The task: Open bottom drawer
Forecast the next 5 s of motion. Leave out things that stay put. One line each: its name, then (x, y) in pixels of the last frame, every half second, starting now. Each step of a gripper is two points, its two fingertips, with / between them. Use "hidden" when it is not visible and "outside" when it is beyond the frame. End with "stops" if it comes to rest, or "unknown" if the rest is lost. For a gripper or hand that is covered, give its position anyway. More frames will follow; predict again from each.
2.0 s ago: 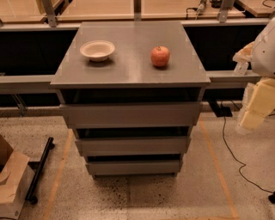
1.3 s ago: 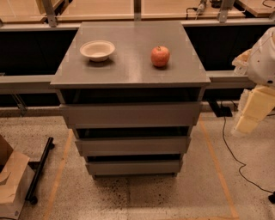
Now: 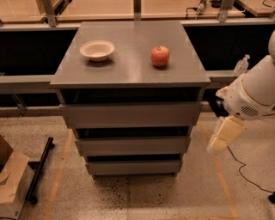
robot gripper: (211, 152)/(217, 94) (195, 162)/(203, 111) (186, 171)/(195, 125) (180, 173)/(189, 131) (175, 175)/(183, 137) (166, 176)/(175, 141) (159, 179)/(168, 148) (159, 181)/(169, 150) (160, 186)/(170, 156) (161, 186)/(171, 158) (161, 187)/(171, 160)

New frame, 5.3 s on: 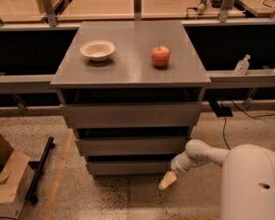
gray drawer: (134, 162) (134, 162) (134, 162) (134, 162) (134, 162) (134, 162) (134, 162) (134, 163) (134, 166) (134, 170) (134, 171)
robot gripper: (161, 188)/(171, 161) (161, 187)/(171, 162) (161, 186)/(171, 162) (160, 183)/(170, 160) (160, 181)/(169, 157) (159, 179)/(168, 156) (158, 180)/(168, 156) (157, 182)/(167, 159) (158, 186)/(165, 167) (158, 190)/(164, 175) (157, 193)/(163, 174)

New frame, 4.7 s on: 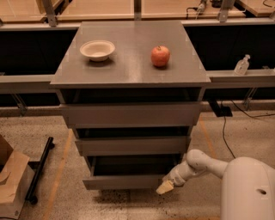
gray drawer: (134, 171) (134, 171) (134, 171) (134, 171) (134, 173) (134, 175) (135, 178) (135, 183) (135, 184) stops
robot gripper: (159, 192)/(163, 178) (156, 194)/(163, 172) (156, 192)/(164, 165) (156, 190)/(165, 166) (158, 190)/(166, 171) (160, 190)/(167, 176) (162, 192)/(166, 181) (162, 202)/(165, 189) (161, 205)/(166, 191) (161, 208)/(168, 191) (162, 209)/(171, 189)

